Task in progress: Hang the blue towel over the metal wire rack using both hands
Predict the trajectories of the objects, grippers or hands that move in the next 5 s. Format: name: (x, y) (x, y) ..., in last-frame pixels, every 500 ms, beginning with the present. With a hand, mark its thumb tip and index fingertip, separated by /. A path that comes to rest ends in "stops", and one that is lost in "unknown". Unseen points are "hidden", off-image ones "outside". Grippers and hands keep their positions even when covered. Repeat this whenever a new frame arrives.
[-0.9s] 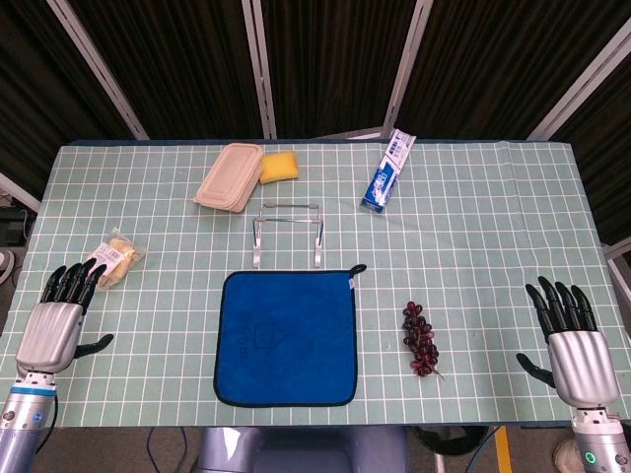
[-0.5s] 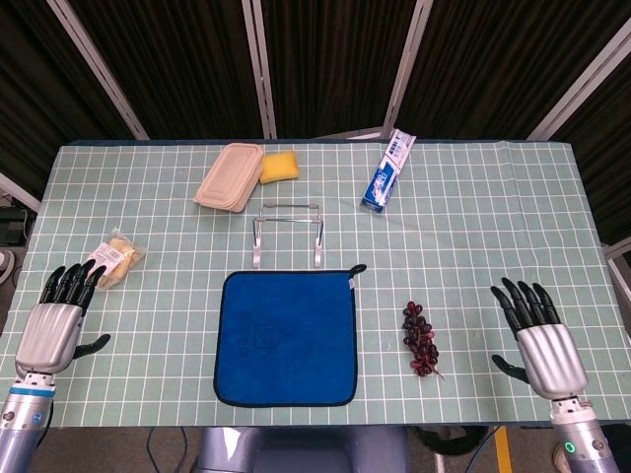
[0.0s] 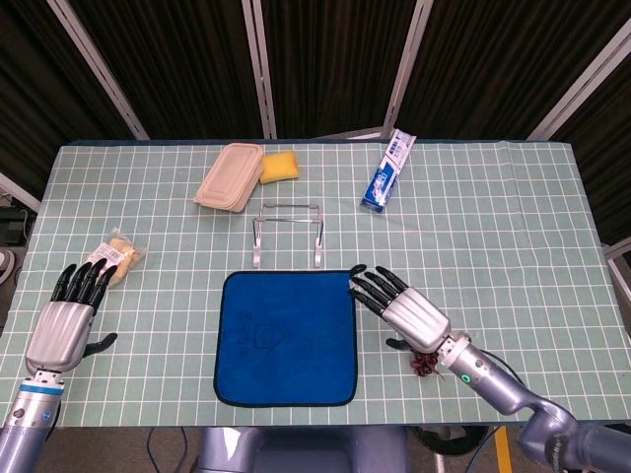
left robot hand: (116, 335)/(116, 266) (117, 333)/(117, 265) (118, 333)/(120, 265) (118, 333)/(121, 265) (120, 333)/(122, 265) (120, 333)/(122, 265) (134, 333)/(144, 269) (183, 334)/(202, 293) (221, 333)/(243, 310) (234, 327)/(252, 311) (245, 323)/(258, 314)
right robot hand: (386, 342)/(350, 292) (354, 345)/(304, 307) (350, 337)/(303, 305) (352, 333)/(309, 302) (347, 332)/(306, 303) (335, 328)/(317, 312) (330, 325)/(321, 316) stops

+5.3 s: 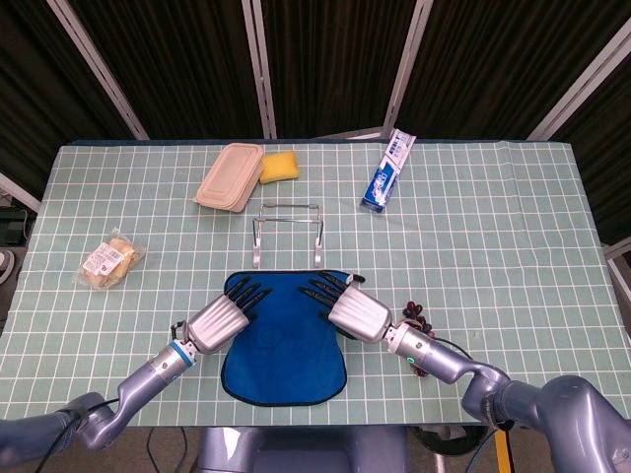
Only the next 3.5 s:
blue towel: (285, 337) (287, 320) (288, 270) (286, 242) (282, 220) (275, 233) (276, 237) (275, 239)
left robot hand: (246, 322)/(256, 315) (243, 303)/(254, 293) (241, 251)/(249, 238) (236, 219)/(243, 205) (230, 193)/(237, 179) (220, 208)/(225, 195) (217, 218)/(224, 198) (213, 235)/(227, 184)
right robot hand: (328, 323)/(318, 314) (322, 307)/(312, 296) (318, 246)/(309, 232) (322, 215)/(315, 201) (328, 195)/(323, 182) (327, 212)/(323, 199) (333, 220)/(326, 199) (341, 236)/(317, 180)

